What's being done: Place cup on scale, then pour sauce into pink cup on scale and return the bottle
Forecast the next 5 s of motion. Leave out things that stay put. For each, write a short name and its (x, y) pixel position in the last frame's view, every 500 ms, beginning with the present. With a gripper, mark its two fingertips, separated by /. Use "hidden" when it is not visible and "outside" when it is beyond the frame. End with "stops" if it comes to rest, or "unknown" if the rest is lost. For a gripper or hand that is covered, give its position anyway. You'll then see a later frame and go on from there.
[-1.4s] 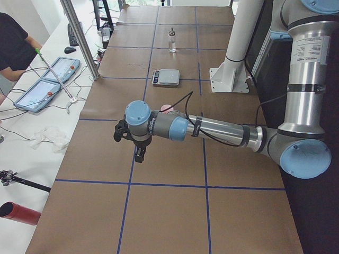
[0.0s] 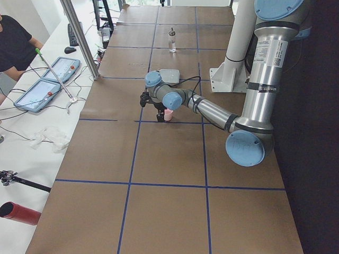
pink cup: (167, 112) (167, 112) (167, 112) (165, 102) (163, 92) (163, 84) (165, 77) (166, 70) stops
robot's left gripper: (164, 121)/(166, 110) (166, 121)/(168, 110) (165, 120)/(168, 110) (165, 117)/(166, 116) (165, 105)/(165, 105) (166, 80)/(166, 80) (168, 71)/(168, 71) (168, 70)/(168, 70) (168, 71)/(168, 71) (169, 72)/(169, 70) (168, 64)/(168, 59)

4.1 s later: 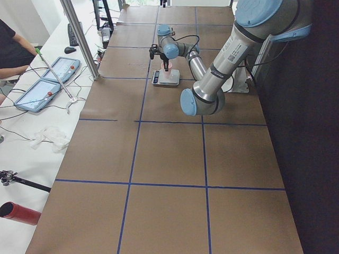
robot's left gripper: (168, 71)/(168, 71) (169, 71)/(169, 68) (167, 63)/(167, 58) (163, 64)/(163, 59) (161, 65)/(162, 59) stops
robot's right gripper: (166, 8)/(163, 6) (165, 8)/(163, 6) (165, 8)/(163, 7) (166, 13)/(164, 11) (170, 20)/(169, 17) (174, 25)/(174, 21) (178, 31)/(179, 25) (177, 35)/(177, 29) (175, 38)/(176, 32) (174, 41)/(175, 35) (174, 42)/(175, 35)

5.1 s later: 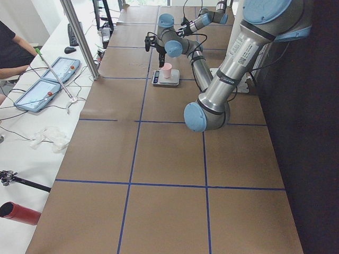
robot's right gripper: (174, 42)/(175, 35) (174, 43)/(175, 37) (174, 44)/(175, 38) (174, 45)/(174, 39) (172, 45)/(173, 38) (170, 45)/(171, 39) (169, 45)/(169, 40) (168, 44)/(168, 40) (167, 47)/(166, 41) (164, 49)/(163, 42) (162, 48)/(161, 40)

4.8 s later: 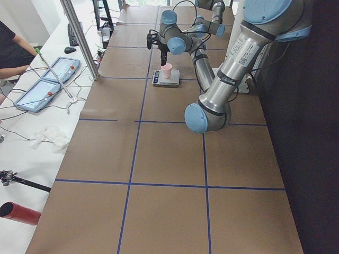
robot's left gripper: (163, 66)/(163, 57) (161, 67)/(161, 58) (158, 71)/(159, 59) stops

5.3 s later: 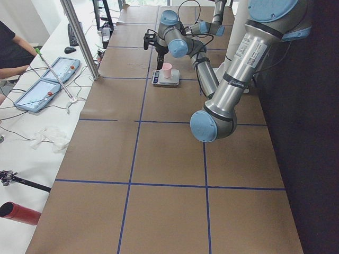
robot's right gripper: (164, 45)/(164, 39) (166, 40)/(166, 36) (166, 41)/(167, 37) (166, 42)/(167, 38) (167, 42)/(167, 38) (167, 43)/(168, 39) (167, 43)/(168, 39) (168, 44)/(169, 39) (169, 45)/(170, 39) (173, 45)/(173, 39) (179, 45)/(178, 38)

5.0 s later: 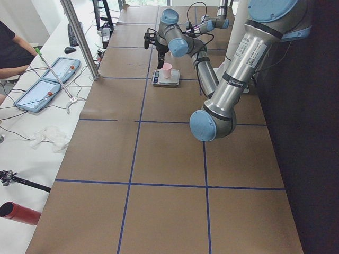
robot's left gripper: (159, 68)/(160, 56) (160, 68)/(160, 56) (160, 68)/(161, 56) (159, 69)/(160, 57) (157, 72)/(158, 61) (144, 90)/(148, 79) (127, 117)/(135, 105) (118, 160)/(127, 145) (129, 187)/(137, 169) (136, 185)/(142, 166) (134, 186)/(141, 168)
robot's right gripper: (179, 45)/(178, 38) (184, 41)/(183, 36) (184, 38)/(183, 33) (181, 36)/(180, 31) (176, 34)/(175, 29) (169, 30)/(168, 25) (158, 22)/(157, 16) (160, 13)/(158, 7) (166, 7)/(164, 3) stops

